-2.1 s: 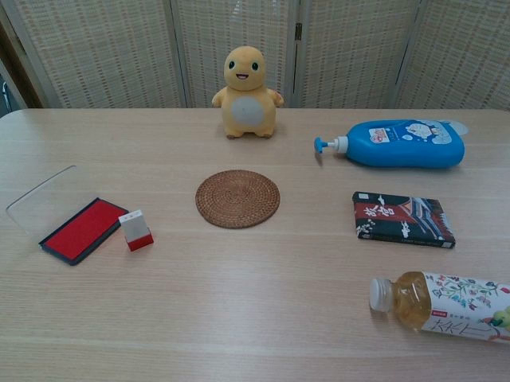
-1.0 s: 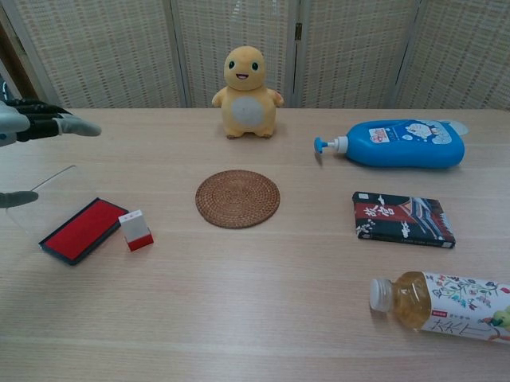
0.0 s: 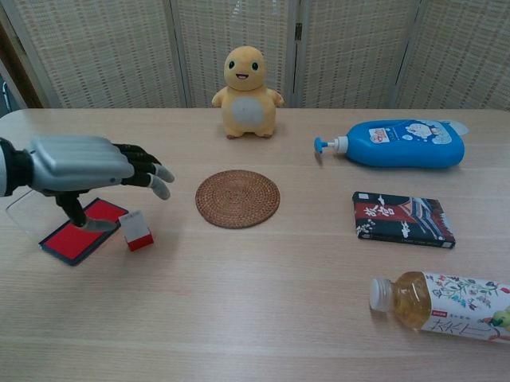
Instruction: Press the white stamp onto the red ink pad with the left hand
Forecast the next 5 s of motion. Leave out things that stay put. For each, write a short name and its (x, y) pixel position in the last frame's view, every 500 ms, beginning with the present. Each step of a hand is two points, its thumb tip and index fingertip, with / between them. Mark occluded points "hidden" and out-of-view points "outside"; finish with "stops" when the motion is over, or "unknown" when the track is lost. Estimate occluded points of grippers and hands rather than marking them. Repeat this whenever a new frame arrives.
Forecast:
white stamp with red base: (136, 231) (136, 231) (136, 231) (136, 231) (135, 231) (131, 232) (129, 228) (118, 216) (95, 209) (87, 214) (87, 218)
left robot hand: (115, 227)/(167, 197) (118, 236)/(167, 214) (117, 236)/(161, 218) (117, 232)/(153, 220) (118, 233)/(150, 222) (117, 233)/(142, 223) (115, 229)/(139, 219) (104, 218)/(124, 205) (82, 210)/(100, 196) (74, 215)/(92, 201) (75, 219)/(92, 205)

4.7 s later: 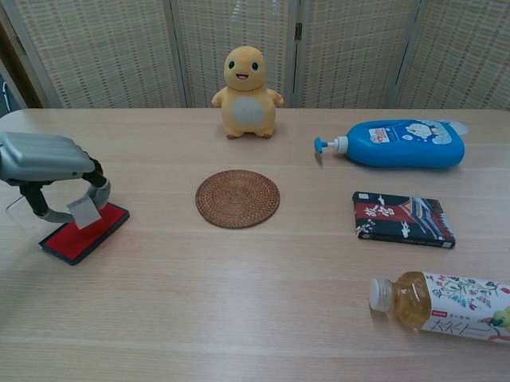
white stamp with red base: (87, 217) (88, 219) (88, 221) (88, 224) (88, 225) (91, 224) (102, 234) (105, 245) stops
left robot hand: (74, 218)/(92, 204) (75, 220)/(93, 206) (76, 223)/(93, 208) (76, 226)/(93, 211) (76, 228)/(94, 212) (80, 227)/(97, 210) (91, 240)/(107, 220) (95, 252)/(111, 232) (93, 255)/(108, 234) (90, 256)/(124, 229) (81, 248)/(132, 213)

